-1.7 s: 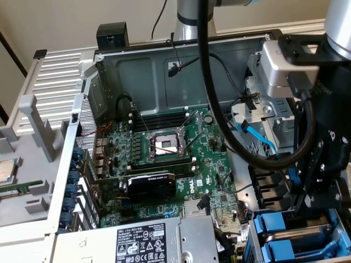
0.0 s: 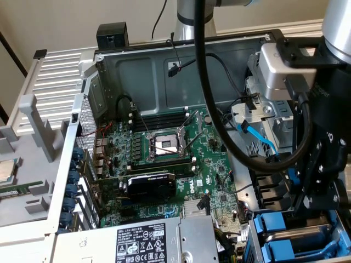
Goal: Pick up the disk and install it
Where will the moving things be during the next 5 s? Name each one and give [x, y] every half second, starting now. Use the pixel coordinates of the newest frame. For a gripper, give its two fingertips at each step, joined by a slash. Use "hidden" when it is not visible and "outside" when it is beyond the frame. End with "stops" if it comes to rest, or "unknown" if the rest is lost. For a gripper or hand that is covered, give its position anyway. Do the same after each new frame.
black Robotiq gripper: [295, 216]/[299, 220] [295, 216]/[300, 221] [296, 217]/[300, 221] [297, 217]/[301, 221] [298, 217]/[303, 221] [300, 217]/[304, 221] [301, 216]/[305, 221] [304, 210]/[309, 215] [309, 200]/[314, 205] [313, 192]/[318, 196] [315, 185]/[321, 189]

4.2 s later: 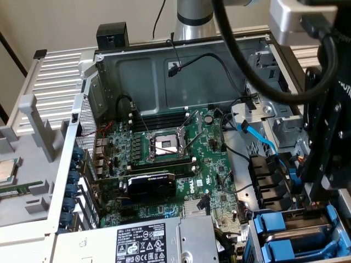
black Robotiq gripper: [312, 196]/[316, 201] [314, 189]/[319, 193] [312, 183]/[318, 188] [305, 180]/[311, 184] [301, 178]/[306, 182] [299, 179]/[304, 183] [296, 180]/[302, 185] [294, 182]/[300, 187] [292, 184]/[298, 188] [291, 186]/[296, 190] [290, 187]/[296, 191]

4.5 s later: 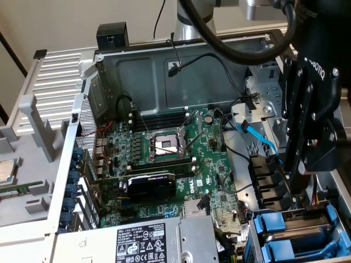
black Robotiq gripper: [291, 186]/[296, 190] [290, 187]/[296, 191] [290, 188]/[295, 193] [289, 189]/[295, 194] [288, 191]/[294, 195] [287, 192]/[293, 196] stops

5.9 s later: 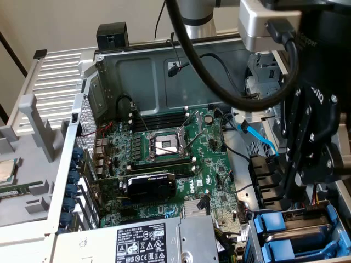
black Robotiq gripper: [287, 197]/[292, 201] [288, 200]/[293, 204] [289, 202]/[294, 206] [290, 204]/[295, 208] [290, 205]/[295, 209] [289, 205]/[294, 210] [289, 207]/[294, 211] stops

